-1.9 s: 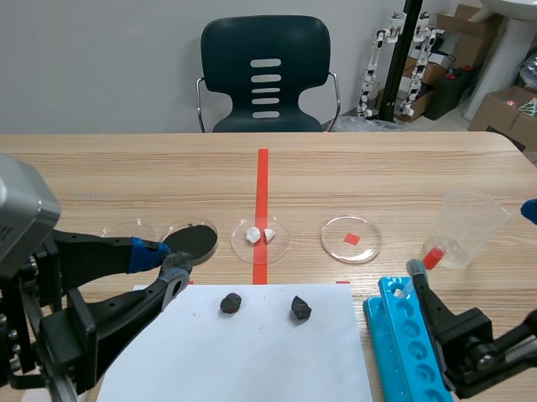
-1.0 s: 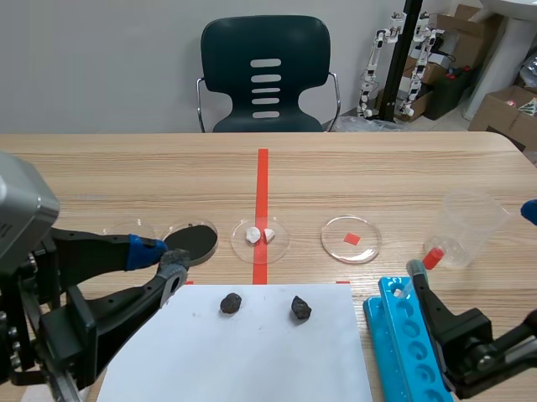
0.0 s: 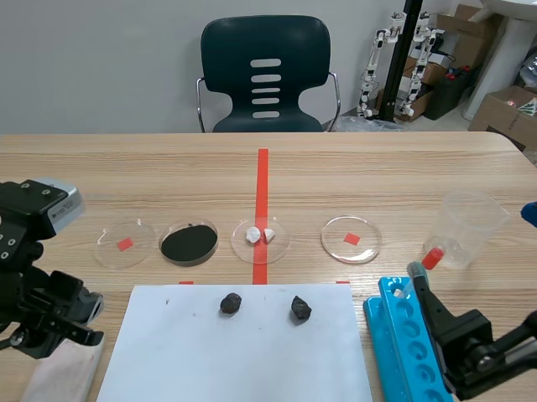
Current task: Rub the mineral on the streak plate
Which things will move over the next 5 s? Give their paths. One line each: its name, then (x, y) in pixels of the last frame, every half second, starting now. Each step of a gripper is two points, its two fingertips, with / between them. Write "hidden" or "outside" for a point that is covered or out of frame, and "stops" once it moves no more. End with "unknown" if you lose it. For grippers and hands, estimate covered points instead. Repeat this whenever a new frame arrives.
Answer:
dark gray mineral rock: (91, 303) hidden (55, 345) (55, 363) (55, 360) (95, 346) (96, 346) hidden (77, 351) (55, 357) (37, 360)
robot's left gripper: (86, 303)/(97, 306) (65, 324)/(77, 325) (61, 338)/(73, 339) (58, 358)/(70, 358) (59, 355)/(72, 355) (99, 340)/(110, 339) (88, 343)/(100, 343) (39, 344)/(52, 344) (90, 338)/(102, 337) (55, 353)/(68, 352) (43, 356)/(57, 355)

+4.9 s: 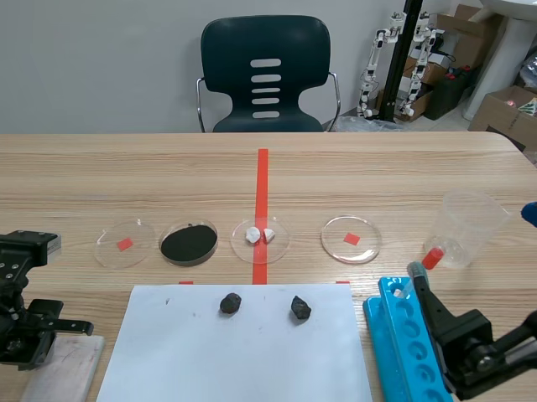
dark gray mineral rock: (30, 360) (66, 359) (94, 358) (73, 350) (108, 358) (121, 363) (109, 364) stops
robot's left gripper: (35, 354)/(48, 354) (97, 347)/(109, 346) (90, 355)/(102, 355) (52, 340)/(58, 340) (46, 364)/(52, 364) (101, 350)/(106, 349) (96, 299)/(101, 300) (146, 240)/(151, 243) (159, 250)/(163, 254) (160, 255)/(163, 261) (160, 255)/(163, 261)

